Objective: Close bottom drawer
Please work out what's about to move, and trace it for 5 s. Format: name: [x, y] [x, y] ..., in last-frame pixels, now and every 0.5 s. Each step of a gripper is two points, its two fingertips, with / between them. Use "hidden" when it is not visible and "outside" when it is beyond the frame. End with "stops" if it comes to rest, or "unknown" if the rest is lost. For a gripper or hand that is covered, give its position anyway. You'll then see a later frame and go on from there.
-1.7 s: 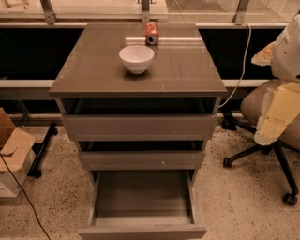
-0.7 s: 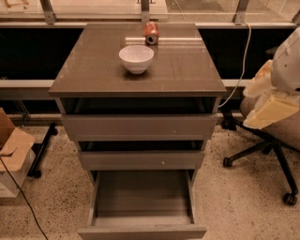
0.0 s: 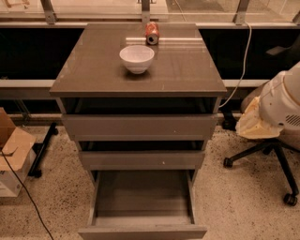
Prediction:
robot gripper with yellow fingers: [238, 126]/[239, 133] [235, 135]/[236, 141] [233, 145]/[233, 150] [228, 160]/[229, 164] [225, 173]/[226, 178] [217, 190]/[219, 195] [211, 196]/[213, 200] [205, 199]/[206, 204] [197, 203]/[198, 208] [194, 207]/[195, 211] [191, 210]/[192, 214]

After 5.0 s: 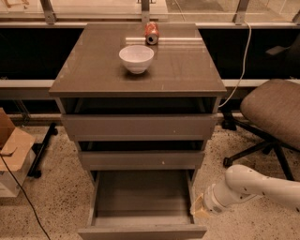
grey bottom drawer: [143, 204] [143, 204] [143, 204] [143, 204] [143, 204] [143, 203] [143, 202] [143, 200] [143, 195] [142, 191] [142, 187]
robot gripper with yellow fingers: [191, 210]/[192, 214] [189, 214]/[190, 218] [187, 218]/[188, 222] [186, 225]/[187, 229] [184, 229]/[186, 233] [183, 232]/[185, 235] [182, 234]/[184, 238] [180, 232]/[182, 236] [176, 226]/[177, 230] [172, 221]/[173, 224] [169, 216]/[170, 220]

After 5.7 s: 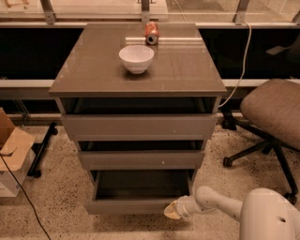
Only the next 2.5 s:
grey bottom drawer: [142, 182] [142, 176] [142, 172] [142, 169] stops
robot gripper with yellow fingers: [165, 210]/[165, 214] [163, 203]/[164, 207] [163, 198]/[164, 201] [163, 194]/[164, 197] [163, 193]/[161, 201] [163, 192]/[160, 205]

